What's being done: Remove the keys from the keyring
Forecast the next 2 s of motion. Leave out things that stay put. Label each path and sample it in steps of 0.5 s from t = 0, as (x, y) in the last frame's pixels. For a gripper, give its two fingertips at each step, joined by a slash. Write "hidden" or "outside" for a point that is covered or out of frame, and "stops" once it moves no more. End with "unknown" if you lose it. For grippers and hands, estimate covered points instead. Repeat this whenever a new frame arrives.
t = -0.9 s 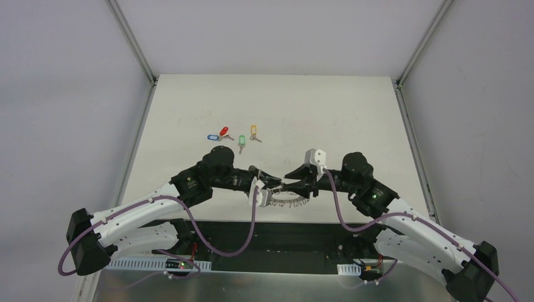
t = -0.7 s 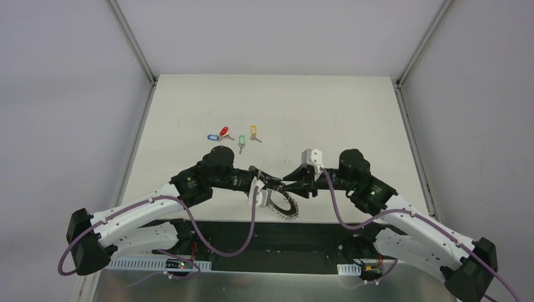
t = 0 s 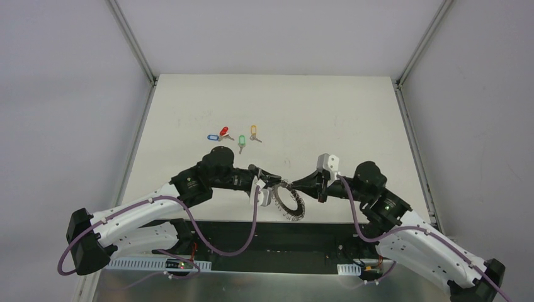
large metal keyring with many small loops: (289, 201) (301, 173) (320, 157) (320, 153) (318, 129)
robot's left gripper: (282, 177)/(281, 178) (281, 166)/(281, 168) (244, 124)/(245, 124) (223, 124)/(244, 130) (219, 115)/(244, 116)
robot's right gripper: (292, 184)/(292, 184) (300, 158)/(300, 158) (326, 143)/(326, 143) (327, 137)/(327, 137) (320, 103)/(344, 100)

